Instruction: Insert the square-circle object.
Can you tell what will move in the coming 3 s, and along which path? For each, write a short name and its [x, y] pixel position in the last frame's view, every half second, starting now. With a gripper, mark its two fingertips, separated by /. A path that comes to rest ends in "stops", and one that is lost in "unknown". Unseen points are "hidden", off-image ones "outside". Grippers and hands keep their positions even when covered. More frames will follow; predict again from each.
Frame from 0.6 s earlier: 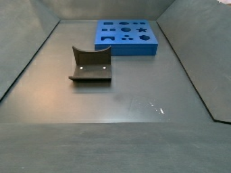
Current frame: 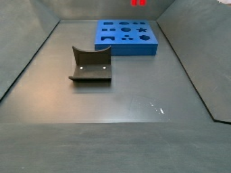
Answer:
red square-circle peg: [138, 1] [139, 4] [140, 10] [141, 11] [140, 14] [140, 18] [140, 21]
robot gripper: outside [131, 3]/[146, 3] [132, 8]/[147, 8] [133, 9]/[148, 9] [132, 12]/[148, 12] [132, 17]/[147, 17] [132, 20]/[147, 20]

